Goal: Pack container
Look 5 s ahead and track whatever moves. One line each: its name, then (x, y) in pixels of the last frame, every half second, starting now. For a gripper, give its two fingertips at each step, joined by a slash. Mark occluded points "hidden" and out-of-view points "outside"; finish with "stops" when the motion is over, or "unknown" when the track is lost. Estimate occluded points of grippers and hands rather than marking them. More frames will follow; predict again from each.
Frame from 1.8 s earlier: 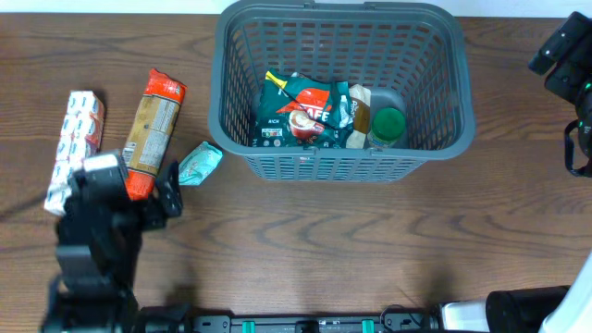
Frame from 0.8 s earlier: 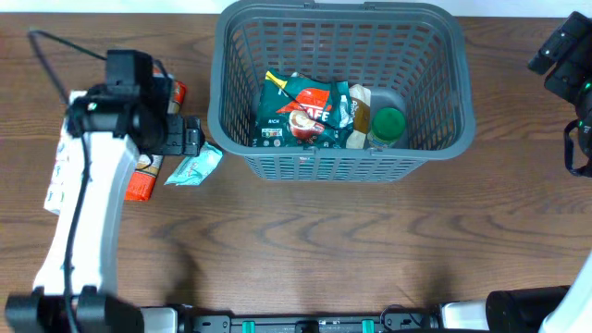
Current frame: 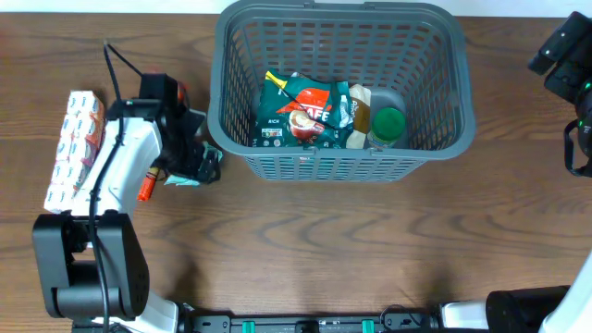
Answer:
small teal packet: (196, 165) (196, 165) (201, 166) (182, 114) (189, 53) (277, 56) (327, 93) (317, 121) stops
robot's left gripper: (167, 165)/(209, 176) (174, 174)/(213, 184) (193, 174)/(194, 174) (173, 140)/(174, 140) (153, 64)/(154, 65) (277, 78)/(278, 79) (295, 82)/(327, 108) (214, 63)/(268, 88) (51, 95)/(117, 88) (85, 101)/(139, 110) (107, 121)/(152, 125)

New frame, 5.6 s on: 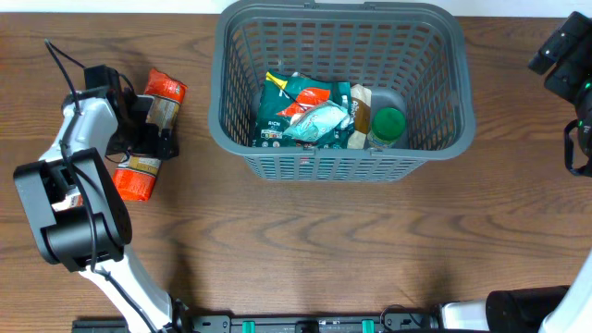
small teal packet: (317, 121) (317, 121) (317, 121) (317, 121) (317, 121) hidden hidden (319, 133) stops
orange spaghetti pack: (150, 135) (153, 134) (151, 135) (119, 51) (258, 38) (352, 92) (339, 119) (333, 163) stops
robot's left gripper: (128, 149)/(168, 152) (134, 147)/(169, 149) (149, 147)/(152, 147) (93, 31)/(95, 32) (262, 38)/(263, 40) (346, 107)/(347, 109) (317, 116)/(322, 131) (294, 67)/(320, 114) (41, 53)/(114, 59) (1, 147)/(60, 131) (60, 155)/(109, 151)

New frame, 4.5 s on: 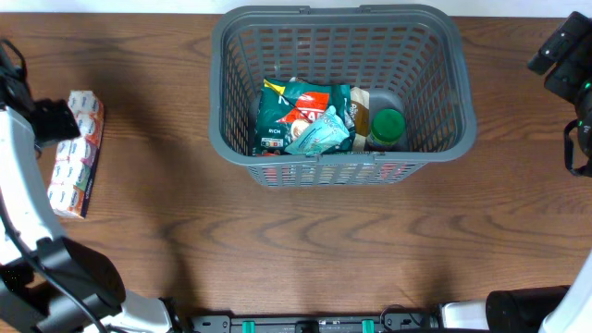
Kleenex tissue multipack: (75, 154) (75, 154) (75, 154) (75, 154) (76, 149) (51, 59) (144, 13) (280, 42) (350, 92) (342, 93) (331, 86)
robot's left gripper: (8, 149)/(66, 134) (59, 155)/(108, 151) (47, 155)/(96, 153) (56, 172)/(101, 167) (80, 167)/(87, 166) (34, 49)/(41, 47) outside (299, 42)/(304, 49) (334, 105)/(337, 111) (312, 88)/(326, 119) (266, 42)/(300, 88)

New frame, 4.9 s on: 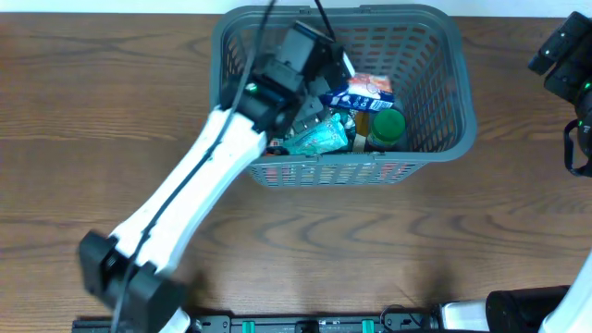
robot's left gripper: (284, 56)/(310, 102) (117, 47)/(193, 74) (22, 100)/(117, 104) (25, 113)/(118, 117) (19, 185)/(102, 170) (103, 201)/(155, 184) (134, 193)/(180, 182) (144, 195)/(188, 185) (144, 193)/(191, 186) (139, 188)/(192, 190) (136, 188)/(189, 190)

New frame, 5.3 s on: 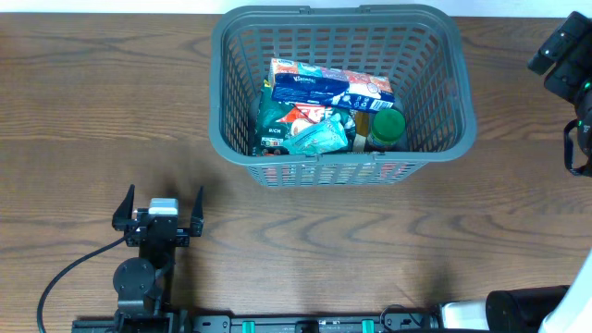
robot's right gripper: (570, 31)/outside (570, 31)/outside (584, 34)/outside (566, 86)/outside (456, 156)/(515, 162) (432, 180)/(481, 186) (417, 190)/(462, 194) (420, 187)/(468, 187) stops

